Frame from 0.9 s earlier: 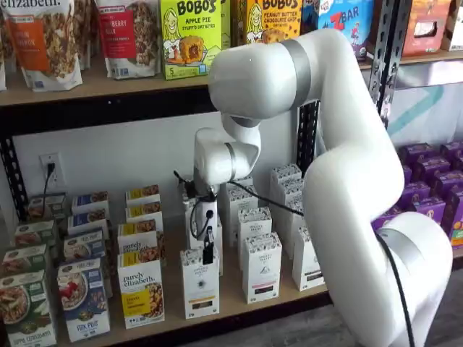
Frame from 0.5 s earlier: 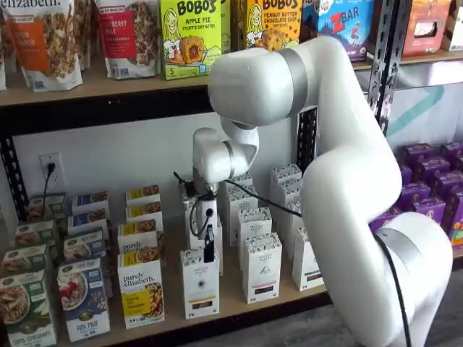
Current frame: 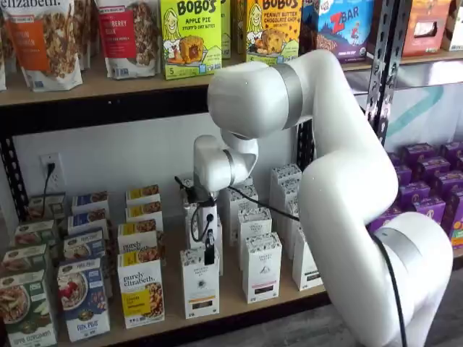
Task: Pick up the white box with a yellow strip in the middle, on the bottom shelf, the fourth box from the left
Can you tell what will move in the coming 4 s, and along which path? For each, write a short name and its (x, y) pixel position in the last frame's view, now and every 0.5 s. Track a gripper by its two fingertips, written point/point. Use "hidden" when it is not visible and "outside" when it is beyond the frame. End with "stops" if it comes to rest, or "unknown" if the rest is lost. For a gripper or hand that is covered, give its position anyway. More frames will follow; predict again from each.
white box with yellow strip: (200, 283) (200, 283) (200, 283) (200, 283) (201, 283) (201, 283) (201, 286) (202, 291) (202, 295)
gripper: (209, 261)/(203, 240) (210, 261)/(204, 241) (210, 266)/(204, 245) (208, 272)/(202, 251) (208, 271)/(203, 253) (207, 271)/(203, 256) (207, 271)/(203, 258) (207, 271)/(204, 260) (208, 277)/(204, 266)

